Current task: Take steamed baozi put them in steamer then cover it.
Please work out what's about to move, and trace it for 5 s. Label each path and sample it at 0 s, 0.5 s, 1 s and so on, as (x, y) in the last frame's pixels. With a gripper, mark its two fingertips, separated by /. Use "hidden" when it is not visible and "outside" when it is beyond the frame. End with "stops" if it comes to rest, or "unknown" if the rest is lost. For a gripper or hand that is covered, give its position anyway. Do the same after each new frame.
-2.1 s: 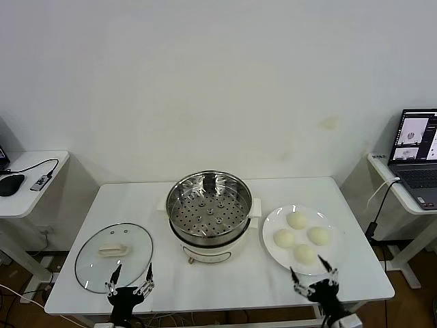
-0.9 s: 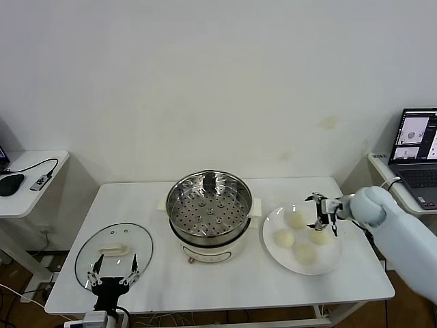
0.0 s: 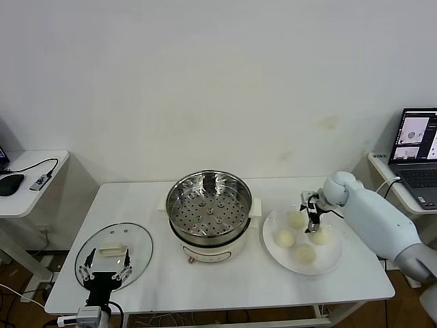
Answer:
white baozi: (297, 220) (297, 220) (299, 212) (294, 195) (258, 170) (218, 179) (209, 189) (207, 193) stops
robot's right gripper: (302, 211)/(305, 232) (299, 212)/(302, 228) (301, 209)/(304, 224) (294, 178)/(297, 195) (244, 159)/(251, 177) (208, 175)/(221, 188) (203, 185)/(218, 194) (198, 183)/(219, 192) (218, 163)/(236, 182) (286, 183)/(298, 207) (298, 213)/(306, 237)

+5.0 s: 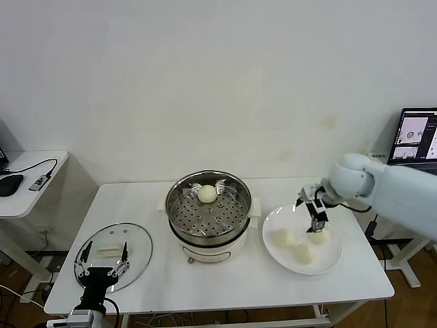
white baozi: (284, 238) (284, 238) (284, 237) (283, 237) (263, 225) (236, 210) (208, 195) (194, 199) (186, 209) stops
robot's left gripper: (93, 241)/(127, 242) (89, 241)/(123, 242) (89, 241)/(123, 242) (89, 241)/(123, 242) (92, 237)/(126, 239) (94, 234)/(127, 235) (89, 234)/(123, 234) (88, 235)/(123, 235) (89, 235)/(123, 235) (89, 232)/(124, 232) (93, 234)/(127, 235)
robot's right gripper: (299, 211)/(307, 236) (289, 223)/(295, 247) (285, 226)/(290, 248) (285, 231)/(288, 247) (290, 210)/(293, 226) (264, 171)/(266, 190) (211, 180)/(211, 198) (190, 197)/(190, 214) (189, 199)/(189, 220) (215, 180)/(219, 204) (284, 191)/(291, 216)

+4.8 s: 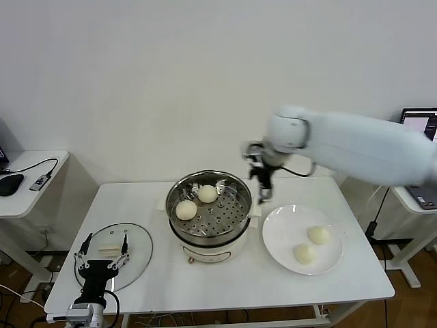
white baozi: (305, 254) (305, 254) (305, 254) (305, 253) (305, 252) (304, 244) (292, 207) (251, 186) (226, 192) (219, 206) (211, 220)
robot's left gripper: (92, 233)/(126, 234) (94, 237)/(128, 239) (93, 240)/(127, 241) (91, 240)/(125, 242) (91, 241)/(125, 242) (90, 240)/(124, 241) (91, 238)/(125, 240) (88, 237)/(122, 238) (84, 236)/(119, 236) stops
robot's right gripper: (261, 182)/(268, 207) (308, 213)/(316, 239) (314, 236)/(321, 262) (309, 240)/(315, 264) (305, 243)/(310, 265) (305, 239)/(308, 256) (296, 198)/(298, 215) (250, 168)/(256, 186) (207, 194)/(219, 210) (199, 215)/(216, 226) (200, 220)/(220, 230)

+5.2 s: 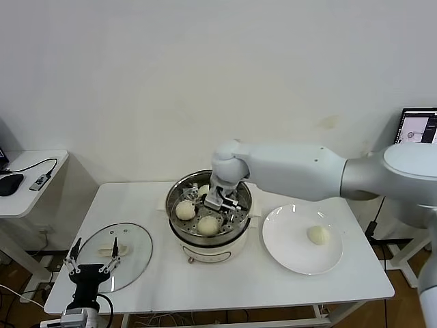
white baozi: (319, 235) (319, 235) (319, 235) (319, 235) (319, 235) (319, 235) (319, 235) (307, 205) (262, 186) (233, 189) (227, 202)
robot's right gripper: (199, 214)/(222, 226) (221, 182)/(238, 203) (284, 184)/(292, 208) (319, 206)/(326, 230) (322, 220)/(328, 243) (320, 224)/(325, 245) (322, 228)/(325, 244) (310, 200)/(313, 216) (269, 168)/(270, 186) (234, 181)/(234, 199) (232, 195)/(233, 211)

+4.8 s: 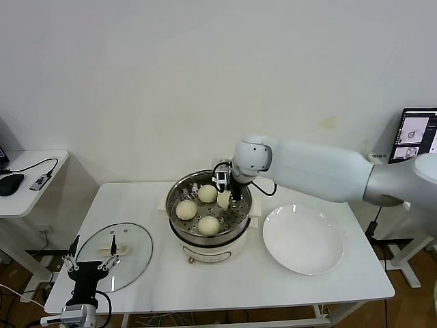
glass lid with cream handle: (114, 258) (114, 258) (114, 258) (114, 258) (114, 258) (114, 258) (114, 258) (114, 258) (114, 257) (113, 257) (102, 248)
robot's left gripper: (79, 235)/(115, 235) (80, 235)/(115, 235) (79, 234)/(115, 234) (83, 234)/(118, 235) (89, 243)/(123, 245) (85, 251)/(111, 263) (104, 248)/(113, 265) (107, 235)/(111, 252) (107, 227)/(111, 244) (107, 227)/(110, 237) (104, 229)/(105, 231)
robot's right gripper: (230, 191)/(231, 208) (232, 198)/(233, 214) (232, 183)/(231, 208) (244, 163)/(237, 189) (274, 155)/(252, 176) (358, 210)/(328, 216) (394, 248)/(360, 247) (403, 268)/(369, 265) (407, 276)/(372, 273) (403, 279)/(369, 276) (393, 276)/(360, 275)

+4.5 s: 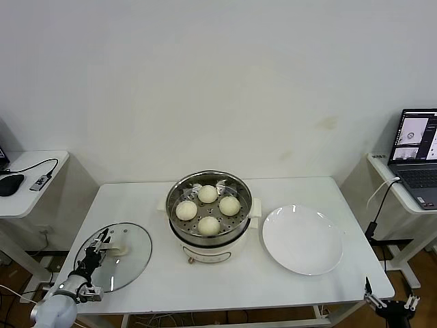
glass lid with cream handle: (113, 257) (102, 248) (91, 239) (110, 221) (155, 207) (191, 202) (205, 202) (208, 203) stops
robot's left gripper: (107, 227)/(110, 237) (104, 229)/(105, 231) (86, 219)/(87, 221) (90, 191)/(92, 193) (141, 176)/(142, 178) (182, 171)/(183, 173) (202, 172)/(202, 174) (204, 173)/(204, 176) (206, 176)/(206, 178) (200, 171)/(203, 184) (174, 181)/(189, 202)
robot's right gripper: (403, 279)/(369, 276) (393, 276)/(360, 275) (380, 270)/(348, 271) (361, 264)/(331, 268) (344, 260)/(314, 264) (341, 259)/(312, 265) (340, 258)/(310, 264) (339, 258)/(309, 264) (337, 260)/(308, 266) (334, 261)/(305, 267) (331, 262)/(303, 269)

